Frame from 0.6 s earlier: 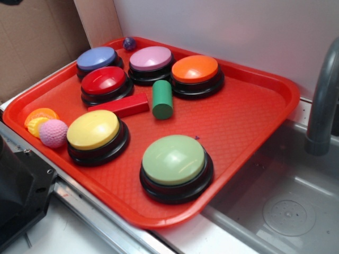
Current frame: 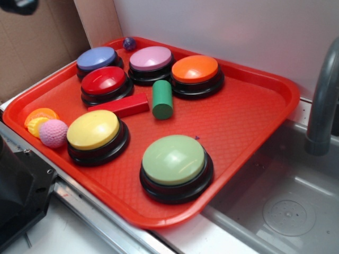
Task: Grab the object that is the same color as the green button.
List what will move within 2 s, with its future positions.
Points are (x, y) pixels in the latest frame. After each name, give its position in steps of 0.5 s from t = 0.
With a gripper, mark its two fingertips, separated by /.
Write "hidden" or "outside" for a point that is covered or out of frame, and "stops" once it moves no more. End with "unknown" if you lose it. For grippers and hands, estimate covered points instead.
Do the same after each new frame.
robot's right gripper: (2, 8)/(31, 15) (87, 51)/(130, 48) (135, 103)/(178, 96) (143, 112)/(182, 104) (150, 115)/(179, 109)

